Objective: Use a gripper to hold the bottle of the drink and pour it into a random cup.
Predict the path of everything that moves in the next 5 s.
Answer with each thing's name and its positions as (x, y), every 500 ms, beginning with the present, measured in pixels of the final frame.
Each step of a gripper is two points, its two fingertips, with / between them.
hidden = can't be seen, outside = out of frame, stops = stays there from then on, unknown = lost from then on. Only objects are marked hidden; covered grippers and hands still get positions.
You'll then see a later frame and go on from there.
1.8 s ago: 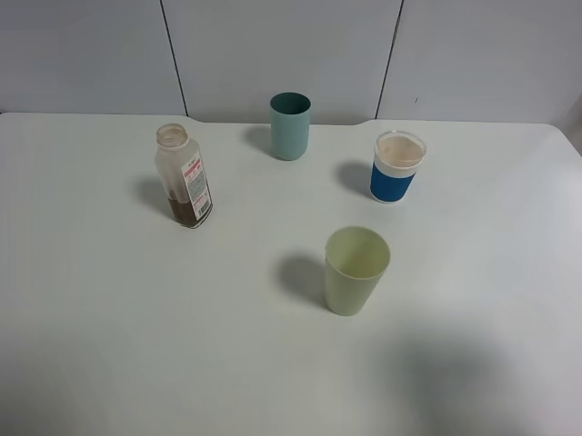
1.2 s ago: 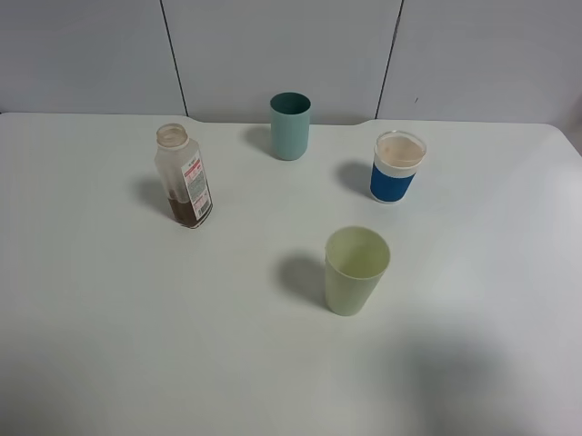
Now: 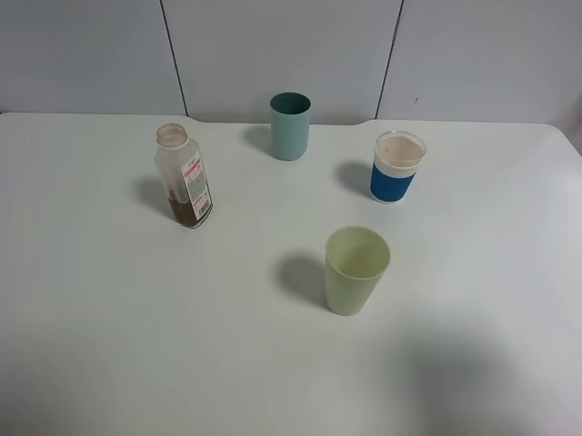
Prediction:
black robot gripper: outside outside outside outside outside outside outside (75, 224)/(62, 209) (131, 225)/(110, 202) (154, 230)/(130, 205) (166, 238)/(141, 220)

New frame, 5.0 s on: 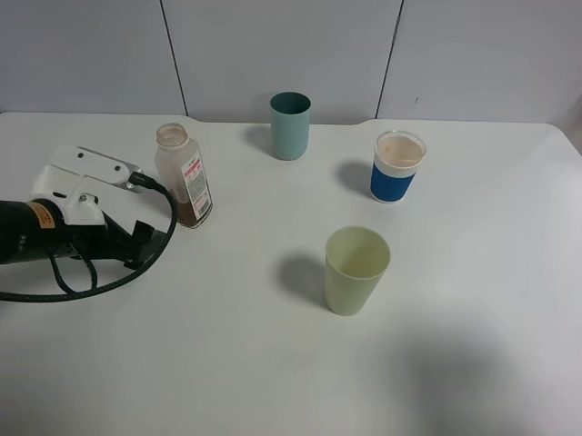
clear plastic drink bottle with label: (185, 177) (185, 177) (185, 177) (185, 177) (184, 177) (181, 175) (176, 167) (171, 142) (181, 139) (200, 161) (219, 182)
black robot gripper: (167, 238)/(143, 221) (187, 230)/(157, 211) (195, 220)/(161, 199) (204, 208)/(165, 188) (212, 195)/(169, 179) (205, 191)/(165, 178) (199, 185)/(160, 173) (194, 168)/(155, 154) (199, 167)/(160, 147) (210, 189)/(174, 156) (220, 211)/(191, 166)

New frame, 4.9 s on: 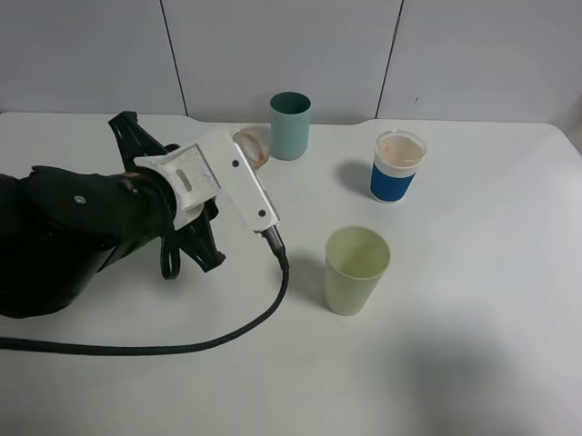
clear plastic drink bottle with label: (215, 181) (244, 191) (260, 199) (268, 204) (282, 208) (286, 215) (287, 199) (290, 195) (295, 187) (300, 179) (303, 170)
black robot gripper: (216, 209)/(185, 165) (238, 222)/(219, 168) (251, 228)/(243, 172) (259, 231)/(259, 176) (272, 233)/(276, 179) (278, 240)/(283, 187) (278, 224)/(284, 172) (280, 219)/(290, 168) (282, 211)/(297, 162) (285, 201)/(303, 155) (288, 192)/(308, 149)

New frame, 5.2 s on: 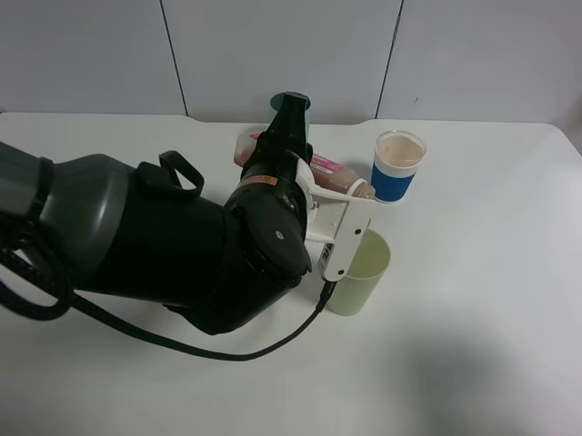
clear plastic drink bottle with label: (302, 168) (302, 168) (302, 168) (301, 168) (301, 168) (300, 167) (299, 167) (299, 166) (299, 166) (300, 162) (304, 154)
black robot gripper: (287, 191)/(307, 147) (287, 191)/(307, 147) (287, 191)/(308, 147) (286, 191)/(308, 147) (286, 190)/(308, 147) (285, 190)/(309, 147) (284, 189)/(310, 148) (284, 187)/(312, 149) (283, 186)/(313, 149) (283, 182)/(314, 146) (287, 174)/(319, 139)

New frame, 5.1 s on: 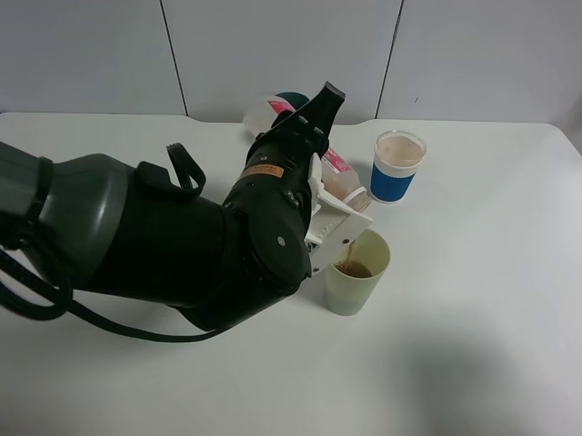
clear plastic drink bottle with label: (306, 152) (309, 148) (310, 151) (310, 137) (311, 110) (288, 44) (238, 58) (199, 77) (190, 110) (180, 143) (180, 170)
black robot gripper: (287, 173)/(320, 137) (290, 168)/(324, 135) (291, 173)/(322, 137) (296, 161)/(310, 116) (303, 138)/(290, 78) (301, 70)/(264, 35) (258, 81)/(218, 58) (225, 98)/(182, 83) (216, 131)/(173, 115) (206, 164)/(164, 147) (205, 190)/(164, 173)

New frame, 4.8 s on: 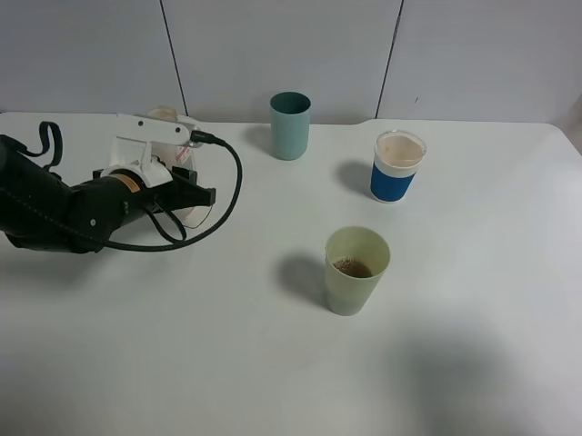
clear plastic drink bottle with label: (179, 166) (183, 177) stops
black robot gripper: (204, 186)/(163, 169) (207, 199)/(166, 182) (209, 200)/(168, 183) (213, 197)/(163, 181) (223, 201)/(156, 175) (223, 195)/(156, 170) (219, 161)/(153, 138) (203, 84)/(137, 65) (184, 16)/(132, 2) (95, 27)/(62, 7) outside

